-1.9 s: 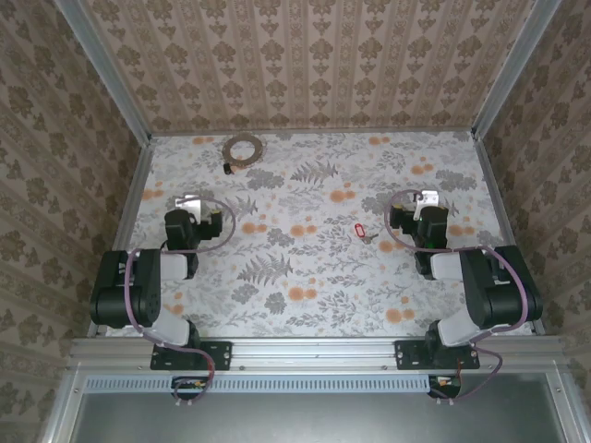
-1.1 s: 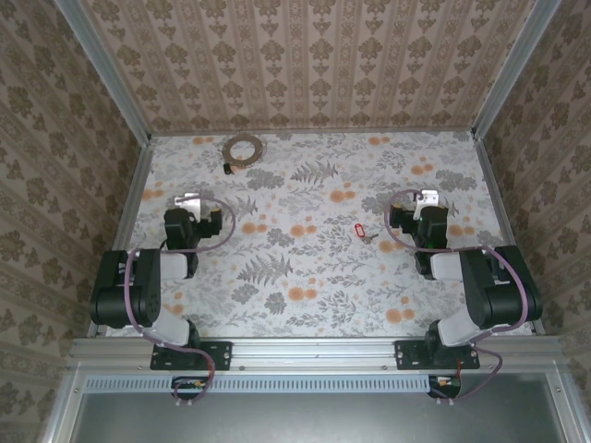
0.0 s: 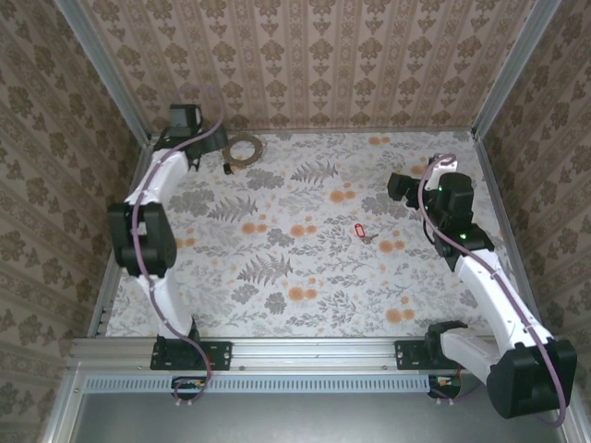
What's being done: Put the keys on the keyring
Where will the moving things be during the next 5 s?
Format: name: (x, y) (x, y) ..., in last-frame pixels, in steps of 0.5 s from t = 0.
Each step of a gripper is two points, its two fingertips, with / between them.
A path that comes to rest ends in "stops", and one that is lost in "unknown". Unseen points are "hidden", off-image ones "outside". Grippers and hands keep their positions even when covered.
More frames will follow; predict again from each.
metal ring disc with keyrings: (243, 150) (243, 150) (243, 150) (248, 175) (271, 208) (290, 250) (293, 258) stops
robot's left gripper: (188, 144)/(218, 136) (217, 156)/(245, 152) (214, 173)/(241, 165) (214, 188)/(242, 181) (249, 220)/(278, 225) (251, 260)/(280, 271) (238, 237)/(265, 233) (253, 225)/(276, 227) (255, 226)/(277, 234) (256, 231)/(276, 239) (255, 231)/(274, 238)
robot's right gripper: (396, 175)/(429, 179) (400, 197)/(433, 207) (398, 198)/(431, 207) (397, 198)/(430, 207) (399, 206)/(429, 220) (374, 240)/(388, 244) (333, 233)/(340, 233) (321, 229)/(324, 231) (314, 235)/(320, 239) (313, 238)/(320, 243) (315, 240)/(315, 240)

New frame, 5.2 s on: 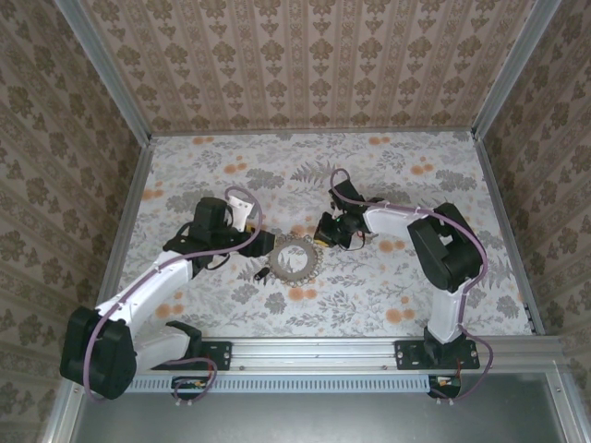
metal ring disc with keyrings: (294, 259) (294, 258) (293, 259) (292, 260) (289, 261) (288, 261) (287, 260) (290, 253) (295, 243) (302, 248) (301, 259)
robot's left gripper: (255, 231)/(274, 238) (254, 230)/(273, 236) (253, 230)/(272, 235) (252, 231)/(271, 237) (252, 234)/(271, 239) (255, 240)/(272, 243) (255, 240)/(272, 242) (234, 203)/(253, 209) (241, 196)/(256, 209) (280, 226)/(284, 243) (291, 238)/(292, 243)
robot's right gripper: (316, 241)/(316, 241) (316, 243)/(323, 246) (314, 240)/(320, 243) (315, 243)/(319, 246) (312, 243)/(316, 246) (307, 242)/(310, 244) (307, 241)/(307, 242) (301, 220)/(301, 220) (296, 218)/(296, 218) (301, 239)/(301, 239) (297, 241)/(297, 240)

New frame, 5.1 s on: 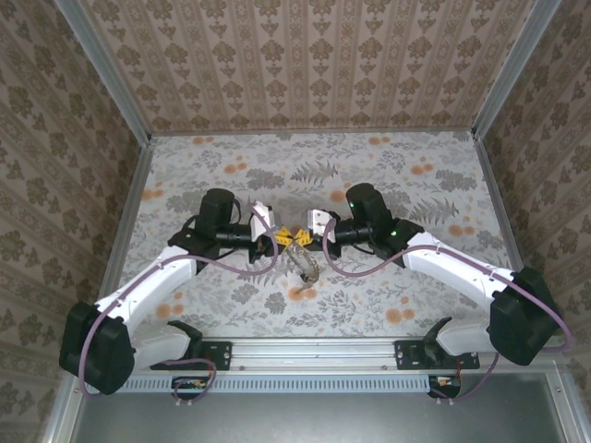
metal ring disc with keyrings: (301, 261) (296, 260) (298, 257) (294, 256) (294, 255) (293, 252) (291, 250) stops
robot's left gripper: (292, 238)/(292, 243) (290, 240)/(290, 248) (289, 244)/(290, 254) (286, 242)/(287, 252) (280, 248)/(281, 259) (286, 243)/(290, 257) (281, 243)/(283, 248) (276, 240)/(283, 256) (276, 241)/(285, 257) (281, 238)/(288, 252) (276, 242)/(284, 260)
robot's right gripper: (296, 241)/(296, 240) (295, 241)/(295, 241) (292, 241)/(292, 241) (291, 243)/(291, 242) (290, 240)/(290, 239) (288, 236)/(288, 235) (288, 232)/(288, 232) (286, 233)/(286, 232) stops

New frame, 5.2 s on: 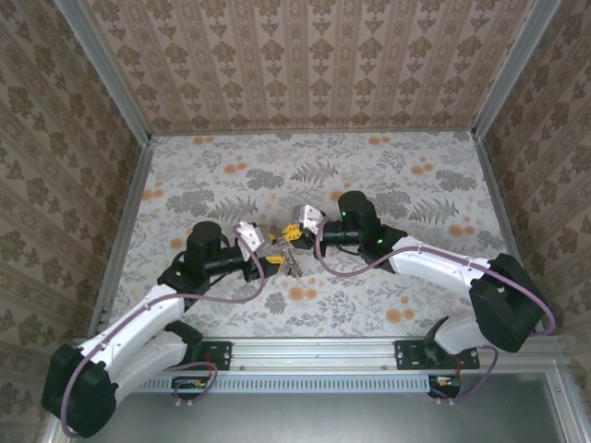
metal ring disc with keyrings: (287, 252) (286, 252) (286, 252) (286, 255) (284, 257) (281, 257) (282, 258) (284, 258) (284, 258) (284, 264) (284, 270)
robot's left gripper: (277, 241)/(284, 258) (282, 246)/(286, 257) (286, 251)/(290, 264) (288, 259)/(290, 275) (279, 270)/(278, 292) (259, 240)/(265, 259) (275, 240)/(277, 253) (272, 234)/(275, 246) (275, 241)/(277, 248) (277, 252)/(277, 253) (281, 258)/(281, 258)
robot's right gripper: (283, 236)/(283, 236) (282, 235)/(283, 235) (282, 235)/(282, 234) (284, 239)/(284, 239) (284, 239)/(284, 239) (283, 241)/(283, 241) (282, 243)/(282, 243) (281, 244)/(281, 243) (279, 244)/(279, 243) (283, 253)/(282, 243) (290, 257)/(289, 249)

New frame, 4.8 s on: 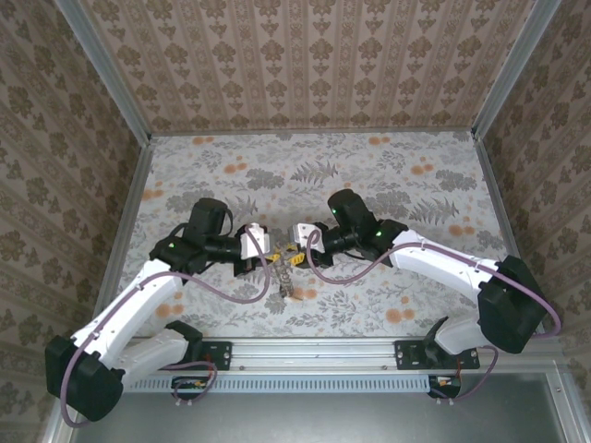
metal ring disc with keyrings: (283, 270) (286, 269) (290, 268) (293, 267) (292, 265) (291, 263) (300, 259) (295, 265) (289, 261) (287, 267) (292, 264)
robot's left gripper: (278, 255)/(279, 255) (283, 256)/(283, 257) (284, 256)/(284, 256) (279, 249)/(280, 259) (281, 255)/(282, 265) (285, 268)/(286, 283) (293, 256)/(293, 274) (288, 254)/(288, 272) (277, 247)/(279, 260) (285, 242)/(286, 255) (289, 246)/(289, 246)
robot's right gripper: (289, 260)/(288, 250) (290, 257)/(289, 248) (290, 258)/(289, 251) (290, 257)/(290, 256) (288, 250)/(288, 249) (291, 251)/(291, 250) (291, 254)/(291, 254) (291, 251)/(291, 251) stops

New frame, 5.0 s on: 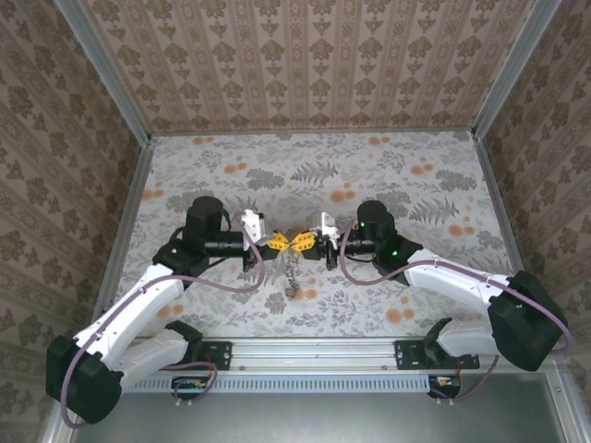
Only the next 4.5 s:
robot's right gripper: (291, 247)/(291, 246) (297, 258)/(297, 249) (297, 259)/(298, 250) (294, 256)/(294, 247) (293, 251)/(294, 251) (289, 245)/(290, 245) (288, 243)/(288, 242) (299, 261)/(299, 249) stops

